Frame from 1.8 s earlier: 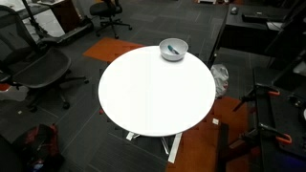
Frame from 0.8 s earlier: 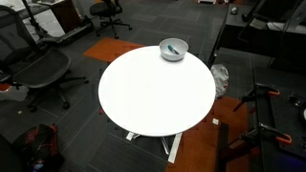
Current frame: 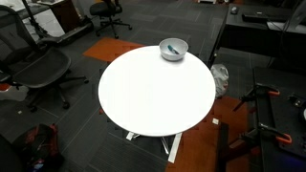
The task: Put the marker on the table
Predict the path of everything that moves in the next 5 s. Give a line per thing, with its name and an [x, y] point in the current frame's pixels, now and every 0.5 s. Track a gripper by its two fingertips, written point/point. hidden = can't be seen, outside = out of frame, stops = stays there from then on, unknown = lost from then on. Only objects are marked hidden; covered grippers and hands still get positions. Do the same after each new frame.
gripper: outside [206, 0]/[191, 7] [202, 16]/[188, 23] [201, 24]/[187, 31] [201, 25]/[187, 32] [198, 30]/[185, 37] [192, 34]/[178, 39] [186, 37]/[173, 42] [183, 41]/[171, 46] [181, 44]/[169, 49] [179, 49]/[168, 53]

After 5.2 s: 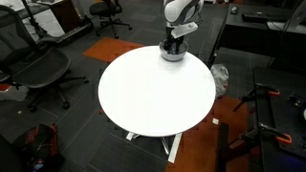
teal and black marker: [174, 51] [173, 51] [172, 49] [173, 44] [174, 48] [179, 59] [182, 69] [184, 74] [183, 79] [182, 81] [181, 82]
gripper: [177, 51]/[170, 54] [175, 53]/[172, 54] [174, 51]/[171, 52] [174, 44]/[172, 45] [175, 47]/[173, 49] [180, 59]/[178, 60] [183, 69]/[181, 71] [185, 73]/[182, 75] [186, 75]/[183, 78] [188, 70]/[179, 78] [188, 63]/[177, 73]

